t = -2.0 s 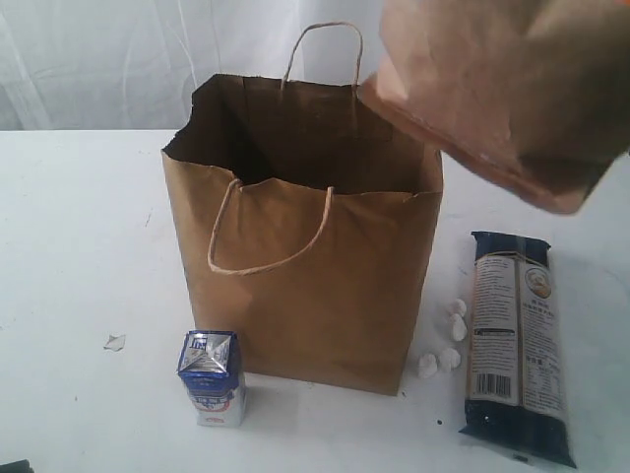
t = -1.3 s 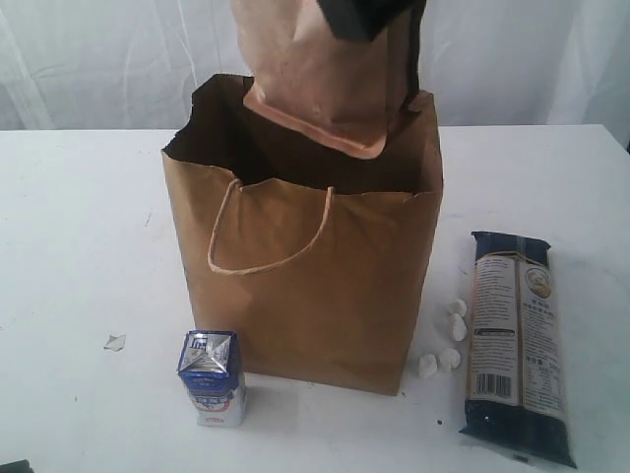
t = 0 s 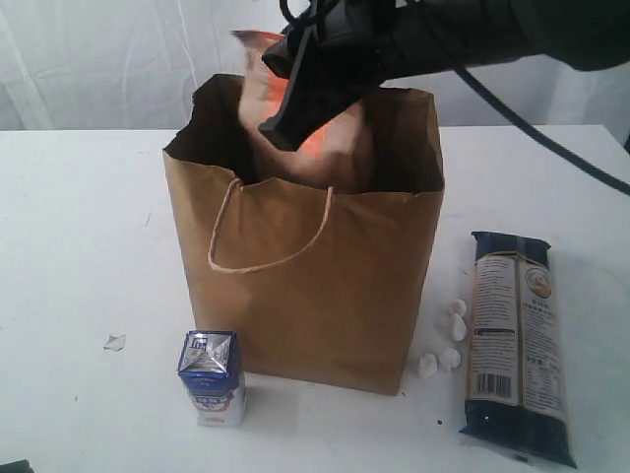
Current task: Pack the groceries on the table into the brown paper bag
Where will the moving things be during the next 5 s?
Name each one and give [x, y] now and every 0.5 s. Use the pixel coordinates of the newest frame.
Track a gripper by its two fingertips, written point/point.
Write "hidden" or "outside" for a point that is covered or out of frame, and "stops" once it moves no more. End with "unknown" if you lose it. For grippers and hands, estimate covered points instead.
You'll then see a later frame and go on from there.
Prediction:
brown pouch with orange label: [306, 128] [336, 144] stops
robot's right gripper: [269, 61]/[286, 39] [254, 64]/[306, 5] [264, 45]/outside outside outside [448, 428]/[468, 306] [206, 462]/[227, 352] [168, 442]/[178, 346] [183, 396]/[195, 313] [188, 406]/[199, 326] [187, 410]/[197, 332]

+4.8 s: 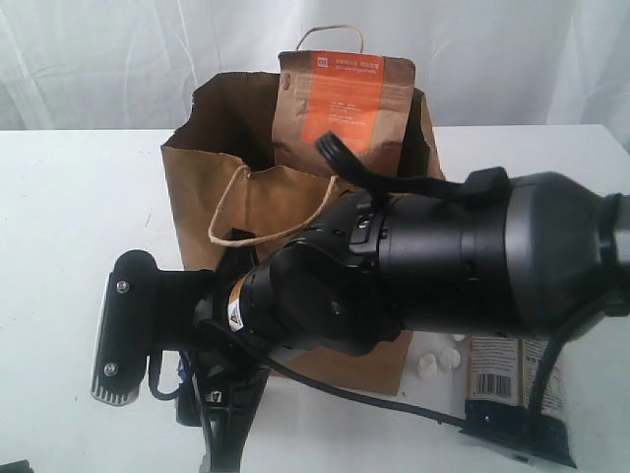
small blue and white milk carton: [212, 378] hidden hidden hidden [209, 372] [209, 372] [207, 372] [204, 376] [195, 385] [187, 402] [215, 434]
robot's right gripper: [184, 404]/[195, 325] [185, 410]/[196, 334] [194, 429]/[205, 350] [168, 461]/[178, 369] [199, 376]/[220, 299] [199, 400]/[221, 327] [194, 407]/[217, 335] [191, 416]/[215, 345] [184, 414]/[207, 362] [159, 426]/[189, 366] outside/[228, 406]

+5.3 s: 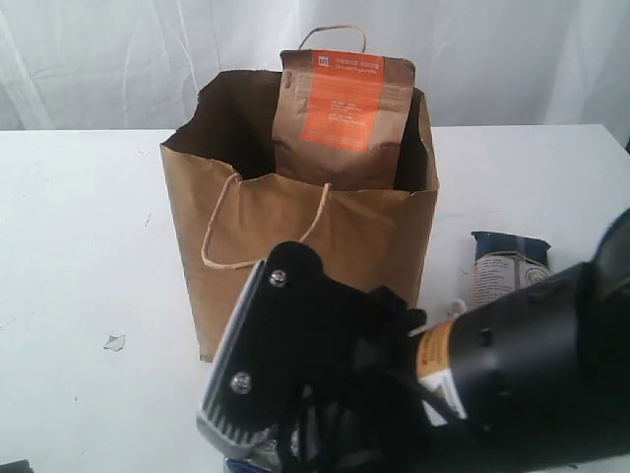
small blue and white milk carton: [261, 465] [331, 436] [404, 382] [424, 201] [377, 60] [312, 62] [263, 100] [268, 104] hidden hidden hidden
robot's right gripper: outside/[274, 421] outside/[333, 395] outside/[423, 350] [442, 241]/[487, 133] [375, 29]/outside [277, 53]/[334, 3] [240, 114]/[289, 72] [246, 120]/[295, 81] [251, 136]/[314, 92] [257, 146]/[321, 103] [331, 68]/[408, 23]

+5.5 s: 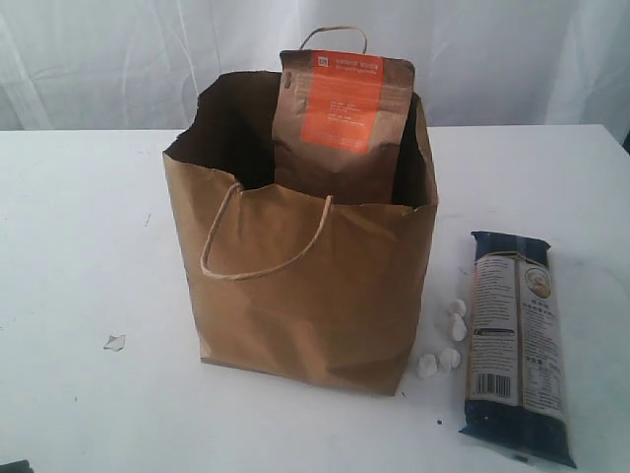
robot's right gripper: outside outside [624, 225]/outside [599, 139]/outside [618, 144]/outside [564, 160]/[628, 168] [513, 216]/[587, 228] [511, 216]/[585, 230] [486, 224]/[564, 239] [477, 239]/[552, 254] [475, 249]/[549, 263]

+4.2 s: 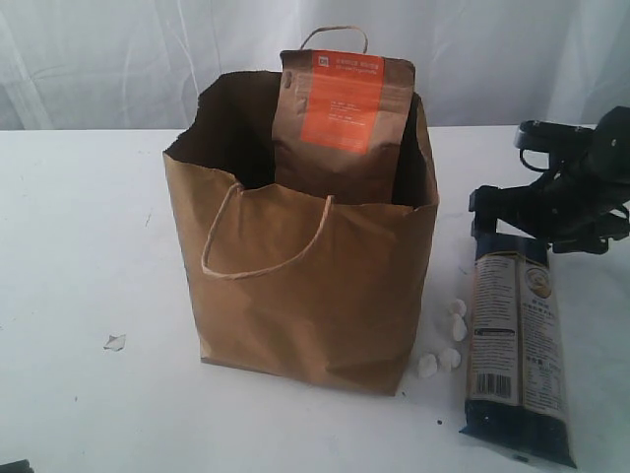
long dark blue spaghetti packet: [515, 343] [515, 343] [515, 343] [518, 348] [534, 298] [571, 229] [594, 120] [586, 39] [495, 33] [404, 26] [340, 50]
robot's right gripper: [479, 228]/[555, 243] [476, 246]/[551, 261] [473, 253]/[542, 262] [482, 256]/[521, 261] [507, 176]/[545, 177] [557, 104]/[601, 103] outside outside stops

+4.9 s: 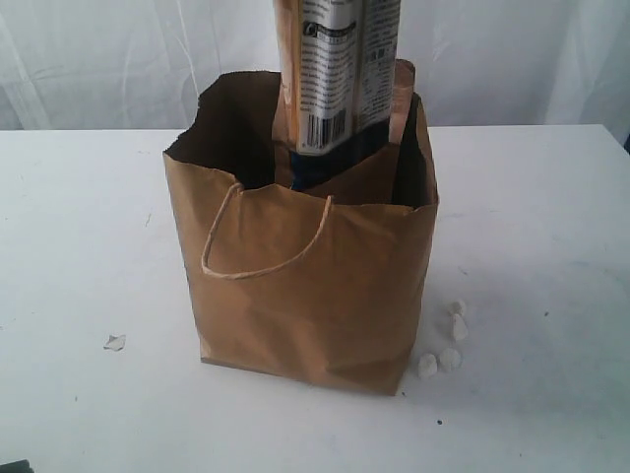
long dark blue spaghetti packet: [340, 44] [340, 74] [339, 103] [333, 126] [328, 146] [323, 160] [321, 169] [319, 179] [317, 190] [315, 201] [314, 213]
brown paper bag with handles: [303, 236] [303, 236] [304, 235] [306, 235] [313, 234] [327, 232] stops
robot's right gripper: outside outside outside [255, 11]/outside [254, 53]/[293, 21] [262, 95]/[290, 52] [257, 114]/[283, 72] [258, 128]/[283, 86] [254, 152]/[293, 91] [249, 143]/[292, 78] [262, 138]/[303, 71]

